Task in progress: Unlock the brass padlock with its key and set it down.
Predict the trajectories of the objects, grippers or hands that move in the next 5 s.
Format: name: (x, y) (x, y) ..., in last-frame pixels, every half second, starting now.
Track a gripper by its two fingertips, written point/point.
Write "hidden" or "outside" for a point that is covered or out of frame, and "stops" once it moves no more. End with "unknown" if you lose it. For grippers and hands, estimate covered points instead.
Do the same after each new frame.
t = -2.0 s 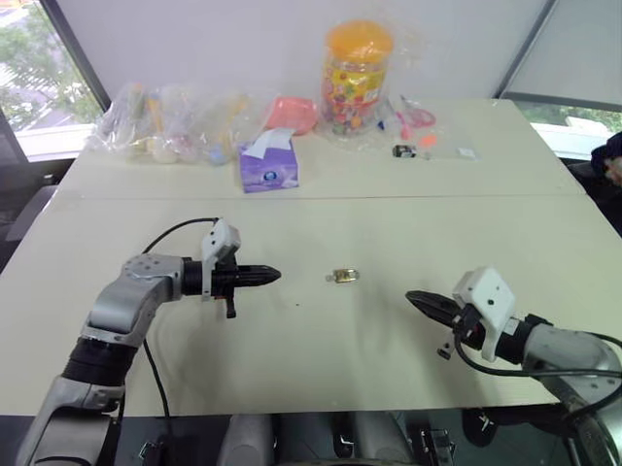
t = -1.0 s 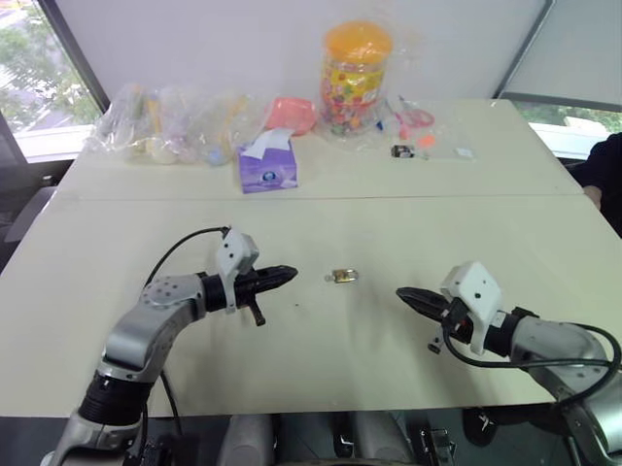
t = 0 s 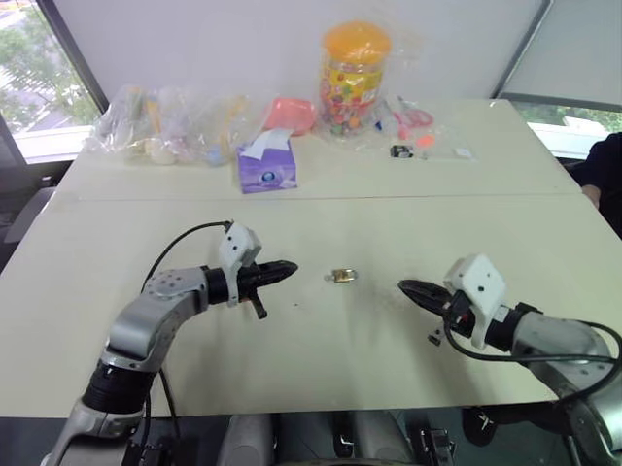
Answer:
brass padlock: (345, 276) (345, 276) (345, 276) (343, 267) (346, 243) (348, 218) (344, 218) (344, 218) (345, 218) (344, 225) (346, 228)
small silver key: (329, 278) (329, 278) (329, 278) (326, 269) (329, 245) (331, 220) (327, 220) (326, 221) (327, 221) (327, 227) (327, 230)
left gripper: (298, 267)/(295, 265) (300, 266)/(297, 264) (300, 268)/(297, 266) (303, 265)/(300, 261) (315, 255)/(309, 246) (326, 245)/(318, 231) (332, 229)/(325, 217) (331, 225)/(327, 220) (334, 224)/(330, 221) (332, 229)/(330, 225) (332, 231)/(330, 228)
right gripper: (398, 285)/(400, 282) (349, 292)/(363, 251) (343, 291)/(348, 252) (341, 279)/(343, 252) (344, 245)/(345, 238) (346, 212)/(347, 225) (342, 210)/(343, 227) (342, 209)/(343, 227) (343, 209)/(344, 227) (341, 215)/(344, 233) (342, 219)/(345, 236)

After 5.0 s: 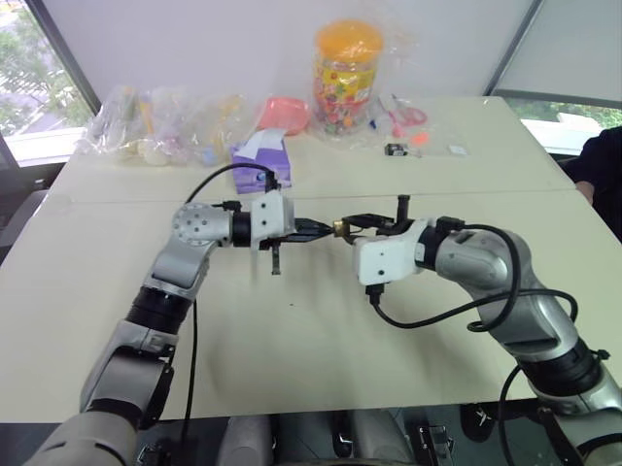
small silver key: (328, 230) (326, 231) (326, 230) (324, 229) (320, 226) (317, 224) (317, 224) (316, 222) (316, 224) (319, 226) (328, 214)
right gripper: (342, 219)/(345, 236) (341, 218)/(344, 236) (341, 218)/(344, 236) (344, 222)/(349, 230) (351, 231)/(365, 214) (352, 224)/(363, 207) (346, 226)/(350, 222) (351, 236)/(353, 233) (362, 231)/(364, 229) (348, 219)/(350, 216) (343, 260)/(345, 257)

